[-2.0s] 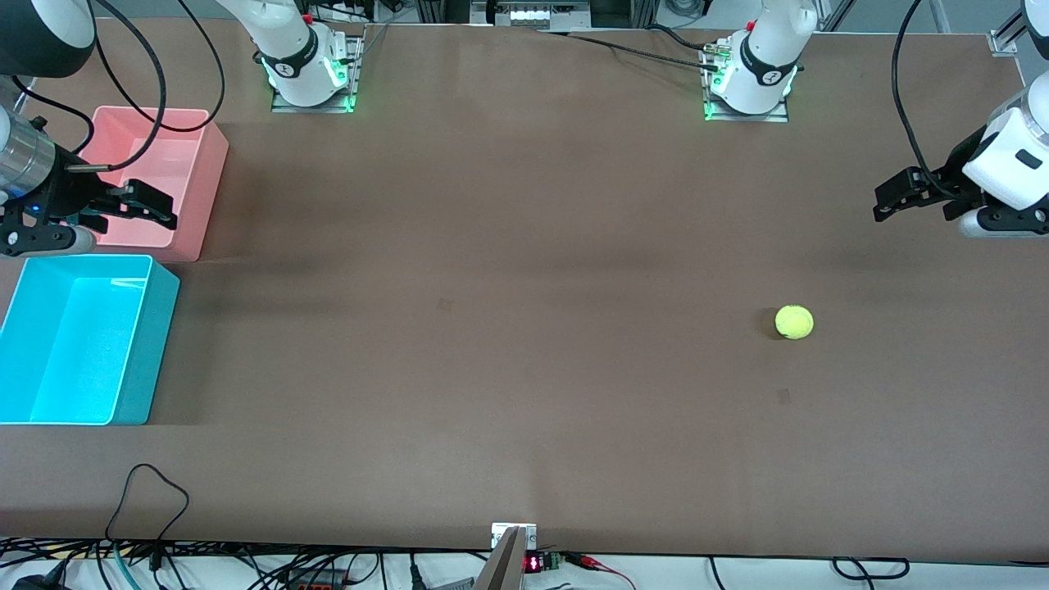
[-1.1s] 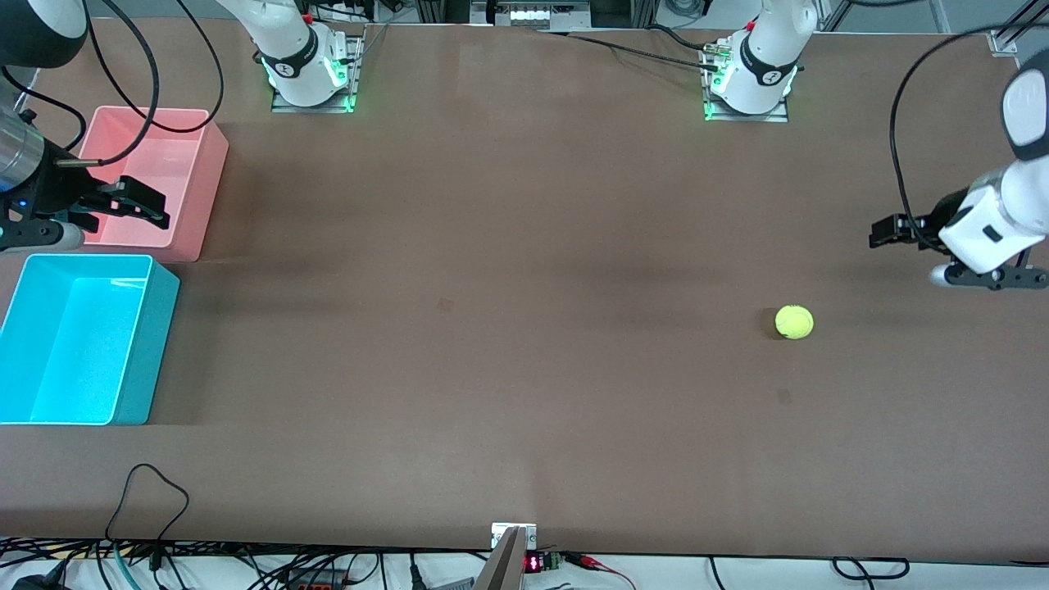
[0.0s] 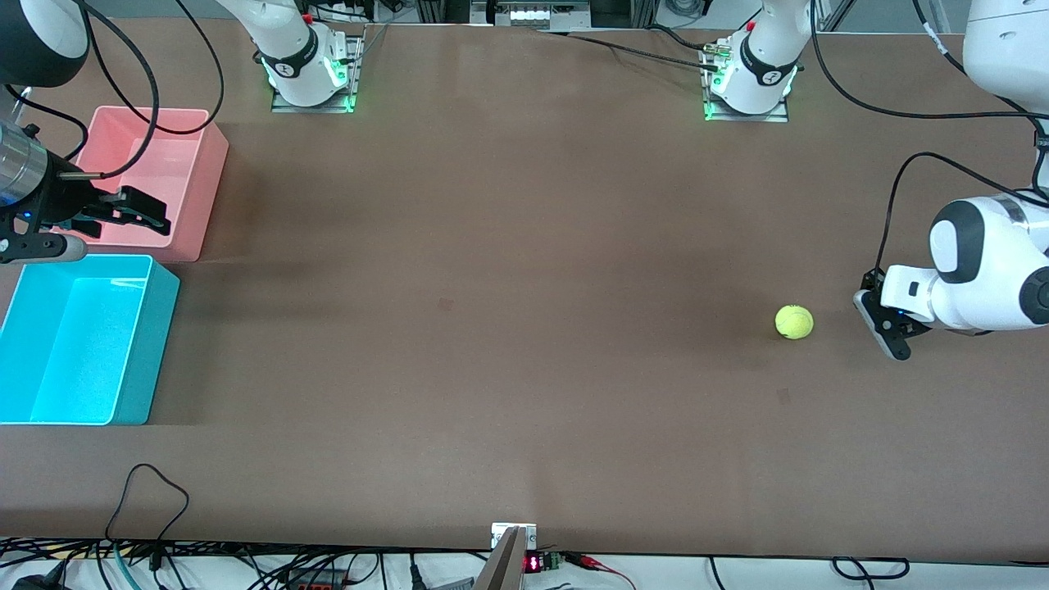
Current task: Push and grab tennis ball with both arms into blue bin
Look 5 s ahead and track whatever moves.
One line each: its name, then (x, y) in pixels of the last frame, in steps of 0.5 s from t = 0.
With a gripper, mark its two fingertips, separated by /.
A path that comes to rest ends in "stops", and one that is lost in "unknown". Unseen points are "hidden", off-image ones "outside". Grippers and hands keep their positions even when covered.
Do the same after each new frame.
yellow-green tennis ball: (793, 321) (793, 321) (793, 321) (759, 321) (658, 319) (503, 312) (378, 300) (278, 286) (208, 274) (189, 292) (191, 299)
robot's left gripper: (858, 304)/(859, 304) (852, 325)/(852, 325) (857, 330)/(858, 330) (835, 325)/(835, 326) (712, 318)/(712, 319) (830, 341)/(830, 342) (841, 354)/(841, 354) (841, 345)/(841, 346) (884, 328)/(888, 330) (911, 275)/(951, 277) (899, 245)/(966, 247)
robot's right gripper: (102, 232)/(165, 229) (102, 232)/(164, 229) (101, 232)/(164, 229) (102, 232)/(165, 229) (101, 232)/(163, 230) (101, 232)/(163, 230) (105, 234)/(167, 232) (118, 241)/(178, 238) (139, 249)/(197, 243) (162, 262)/(216, 247) (178, 297)/(221, 264)

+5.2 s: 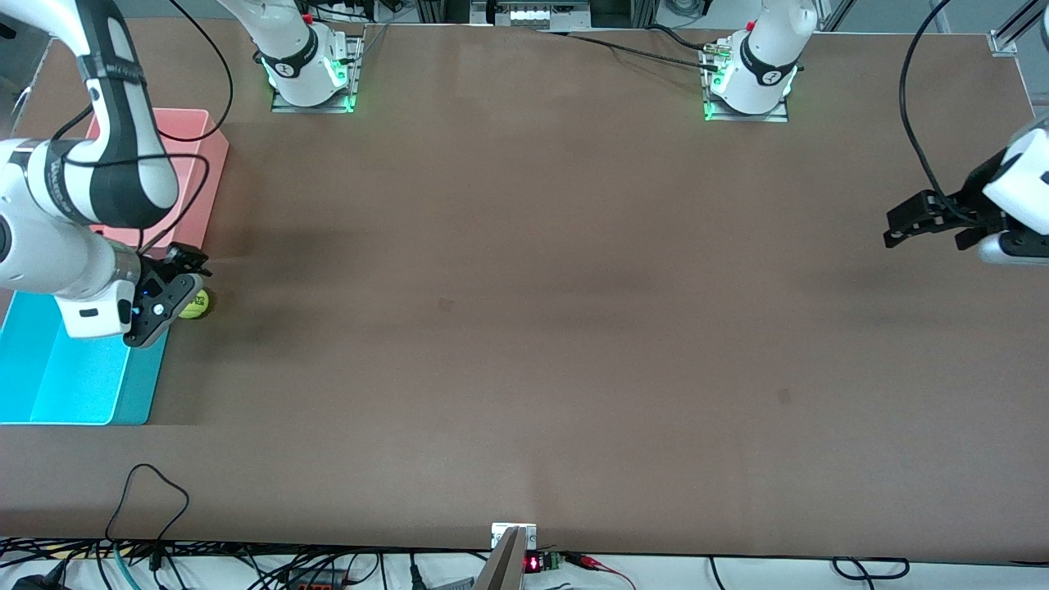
yellow-green tennis ball: (192, 302) (193, 302) (193, 302) (193, 302) (193, 302) (193, 301) (194, 299) (194, 300) (172, 307) (96, 298) (89, 289)
robot's left gripper: (890, 241)/(955, 244) (877, 223)/(942, 226) (881, 223)/(945, 226) (885, 225)/(949, 227) (896, 229)/(960, 229) (901, 236)/(964, 235) (916, 248)/(980, 246) (916, 252)/(979, 250) (879, 244)/(943, 247) stops
robot's right gripper: (170, 311)/(206, 273) (160, 335)/(184, 292) (178, 327)/(197, 286) (185, 317)/(202, 278) (182, 315)/(198, 275) (183, 314)/(199, 275) (183, 314)/(200, 276) (188, 311)/(199, 284) (174, 327)/(195, 301) (80, 311)/(118, 296) (60, 286)/(97, 279)

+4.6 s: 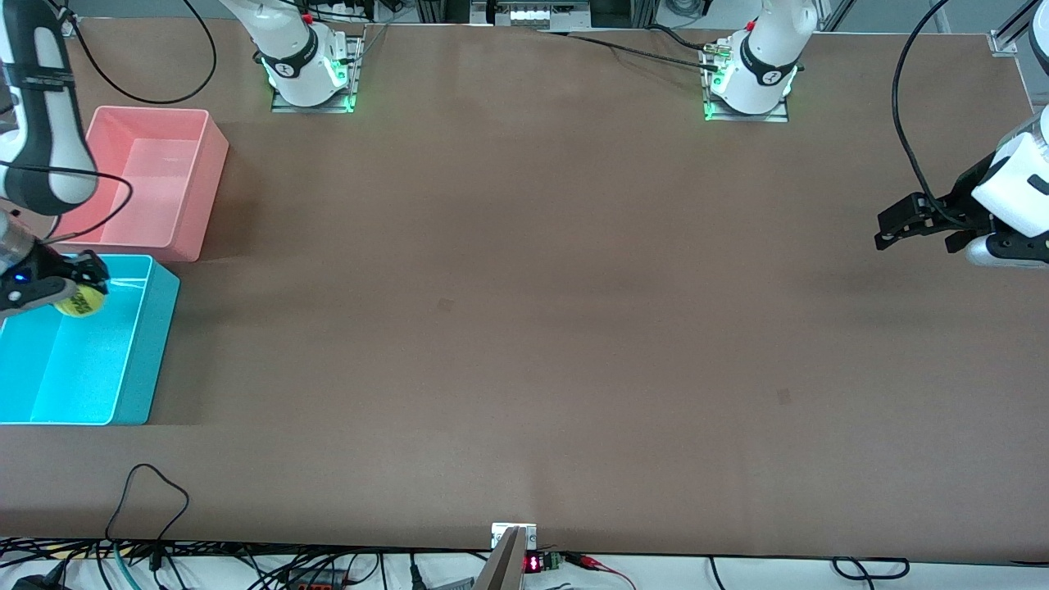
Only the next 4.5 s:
yellow-green tennis ball: (80, 297) (92, 287) (102, 282) (111, 282) stops
robot's left gripper: (880, 243)/(944, 247) (876, 241)/(940, 245) (878, 232)/(942, 232) (873, 217)/(937, 218) stops
robot's right gripper: (65, 303)/(104, 290) (67, 284)/(104, 278) (96, 278)/(129, 273) (104, 278)/(136, 274) (91, 283)/(137, 276) (37, 304)/(93, 297) (36, 289)/(98, 276) (70, 244)/(135, 234) (104, 226)/(168, 220) (107, 230)/(171, 224)

